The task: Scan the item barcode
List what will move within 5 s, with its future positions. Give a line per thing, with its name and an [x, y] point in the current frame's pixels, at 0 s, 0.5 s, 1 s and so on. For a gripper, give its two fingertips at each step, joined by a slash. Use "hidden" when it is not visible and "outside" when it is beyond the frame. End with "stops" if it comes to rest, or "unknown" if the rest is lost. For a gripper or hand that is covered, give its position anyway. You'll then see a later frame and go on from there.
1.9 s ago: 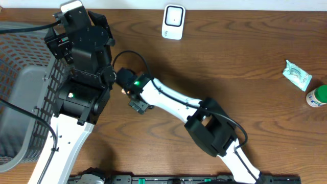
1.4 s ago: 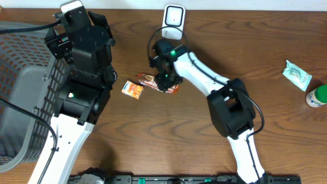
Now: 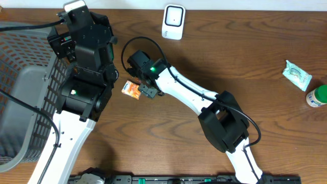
red candy bar: [158, 83] [158, 83] [157, 83] [156, 84] hidden hidden [192, 77] stops
robot's right gripper: [147, 91]/[157, 77] [149, 94]/[158, 81] [153, 90]/[163, 77] [157, 87]/[160, 84] [162, 80]/[162, 80] [194, 68]/[194, 68] [183, 89]/[187, 79] [172, 102]/[180, 86] [185, 85]/[185, 85] [179, 72]/[200, 68] [176, 64]/[194, 60]

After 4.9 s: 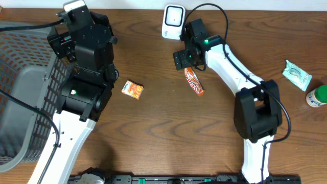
red candy bar: [192, 77] [198, 74] [203, 72] hidden [186, 88] [186, 88] [184, 88] [183, 91] [181, 95] [180, 99] [175, 102]
robot's right gripper: [176, 63]/[195, 58] [186, 67]/[189, 66] [206, 58]/[207, 58] [186, 70]/[186, 70] [168, 90]/[173, 79] [177, 73]/[177, 73] [188, 84]/[188, 84] [185, 94]/[185, 94] [182, 90]/[182, 90] [184, 108]/[184, 108] [161, 104]/[168, 98]

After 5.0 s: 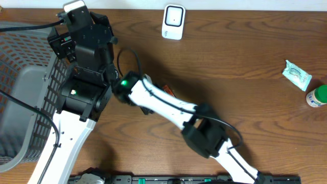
red candy bar: [175, 102] [173, 106] [173, 106] [172, 107] [171, 100] [171, 82] [172, 66] [179, 59] [185, 61] [184, 63] [190, 35]
robot's right gripper: [161, 104]/[168, 98] [167, 94]/[182, 84] [173, 106]/[184, 99] [166, 109]/[174, 103] [170, 103]/[170, 103] [174, 70]/[174, 70] [171, 63]/[171, 63] [182, 50]/[182, 50] [185, 62]/[185, 62] [185, 64]/[185, 64] [193, 24]/[193, 24]

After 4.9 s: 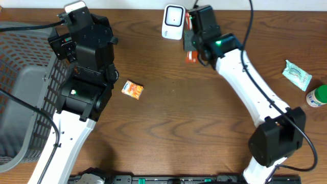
red candy bar: [191, 37] [188, 25] [184, 14] [179, 5] [169, 9] [163, 14] [160, 15] [164, 13] [166, 20] [168, 27] [213, 50]
robot's right gripper: [193, 34]/[193, 34] outside outside outside [161, 9]/[161, 9] [160, 20]/[160, 20] [157, 22]/[157, 22] [161, 17]/[161, 17] [159, 21]/[159, 21] [165, 26]/[165, 26] [262, 33]/[262, 33]

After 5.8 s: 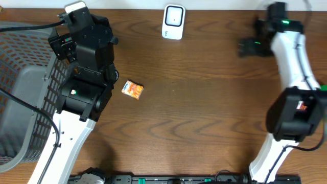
small orange packet: [132, 90] [132, 90] [132, 90] [132, 90] [133, 91] [139, 93] [160, 91] [178, 86] [180, 85] [182, 90] [180, 92]
robot's right gripper: [239, 52]/[263, 50] [157, 62]/[180, 59] [131, 74]/[155, 76] [122, 78]/[144, 82] [122, 84]/[144, 87] [130, 89]/[147, 92] [153, 95]/[168, 94] [173, 85]/[190, 83] [173, 85]/[187, 83] [176, 88]/[188, 86] [175, 91]/[187, 91]

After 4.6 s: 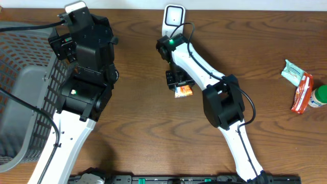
small orange packet: [183, 90] [180, 92] [178, 84] [183, 44] hidden hidden hidden hidden [249, 51] [257, 57] [269, 68]
robot's right gripper: [177, 90]/[189, 88] [172, 92]/[184, 92] [171, 89]/[180, 89] [177, 40]/[186, 41] outside [171, 7]/[183, 6] [170, 8]/[181, 7] [172, 13]/[182, 12] [218, 31]/[229, 29] [266, 70]/[284, 70] [267, 51]/[292, 57]

